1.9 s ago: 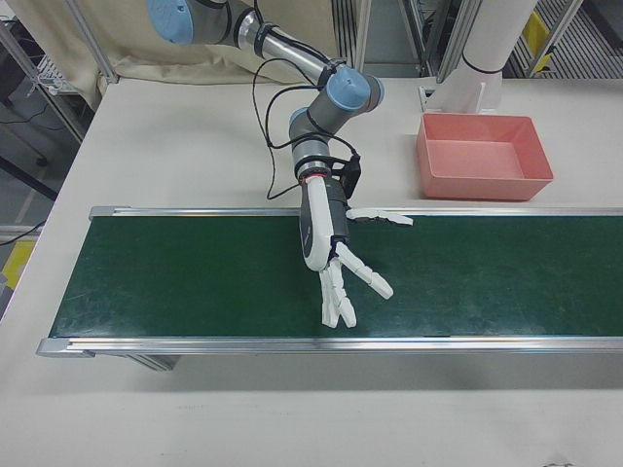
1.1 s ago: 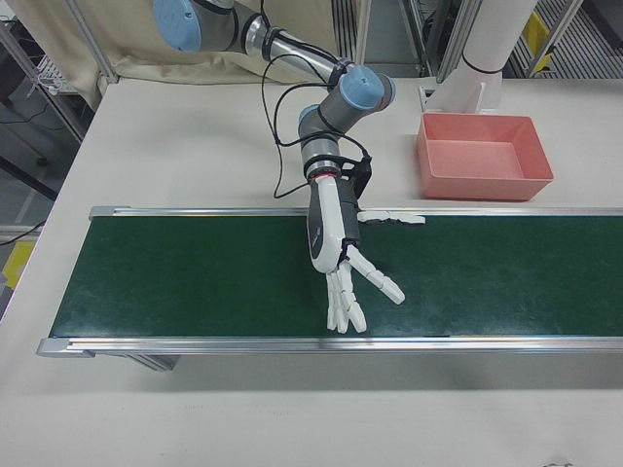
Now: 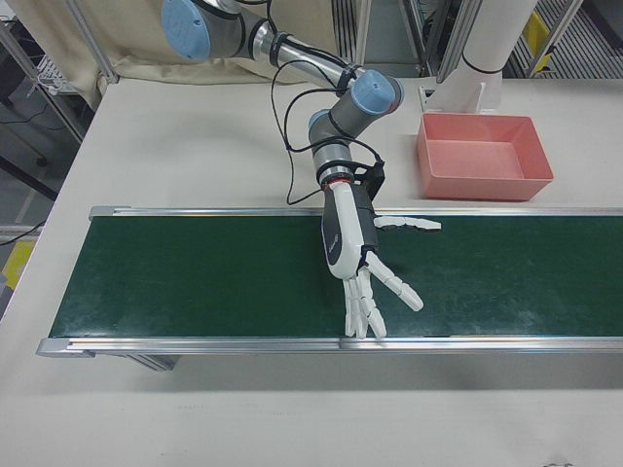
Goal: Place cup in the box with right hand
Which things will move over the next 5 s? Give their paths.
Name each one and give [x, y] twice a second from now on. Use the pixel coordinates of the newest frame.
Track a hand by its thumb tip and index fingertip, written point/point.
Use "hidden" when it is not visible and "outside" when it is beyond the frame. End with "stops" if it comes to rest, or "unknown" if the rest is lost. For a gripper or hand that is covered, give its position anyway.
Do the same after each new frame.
blue plastic cup: hidden hidden hidden hidden hidden hidden [621, 271] [607, 266] [592, 261] [559, 260] [521, 259]
white five-fingered robot hand: [439, 226]/[420, 307] [439, 226]/[421, 307] [440, 227]/[422, 307] [440, 228]/[423, 307] [440, 229]/[424, 306] [442, 228]/[426, 305] [444, 226]/[429, 304] [450, 223]/[436, 302] [455, 219]/[444, 300] stops

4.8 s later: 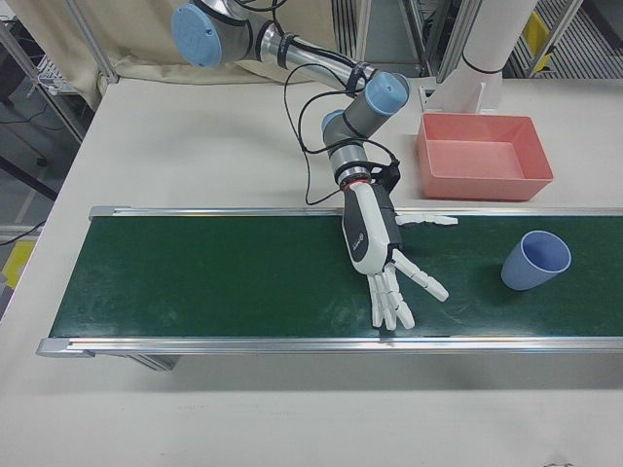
blue plastic cup: [535, 260] [489, 258] [443, 257] [427, 250] [416, 241] [480, 169] [539, 103] [529, 126] [519, 149] [516, 163] [519, 165]
white five-fingered robot hand: [456, 221]/[445, 298] [454, 223]/[443, 298] [452, 225]/[441, 298] [448, 227]/[437, 296] [444, 229]/[433, 294] [508, 139]/[519, 197] [566, 56]/[597, 107] [558, 51]/[592, 107] [550, 45]/[586, 108] [524, 57]/[551, 120] [449, 112]/[450, 192]

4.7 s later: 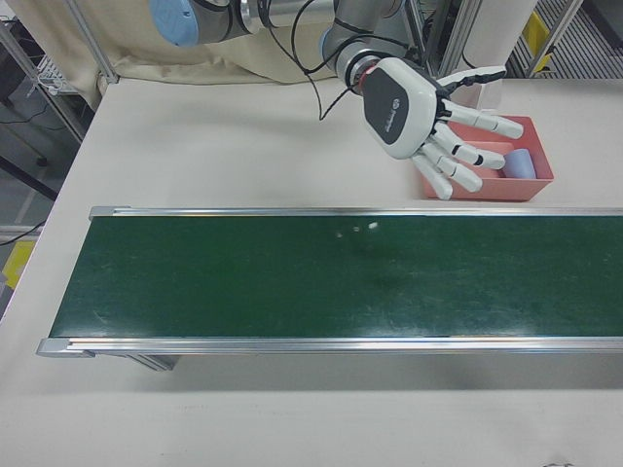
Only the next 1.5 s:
white five-fingered robot hand: [504, 71]/[521, 131] [403, 147]/[390, 243] [343, 161]/[316, 267] [301, 161]/[264, 272]

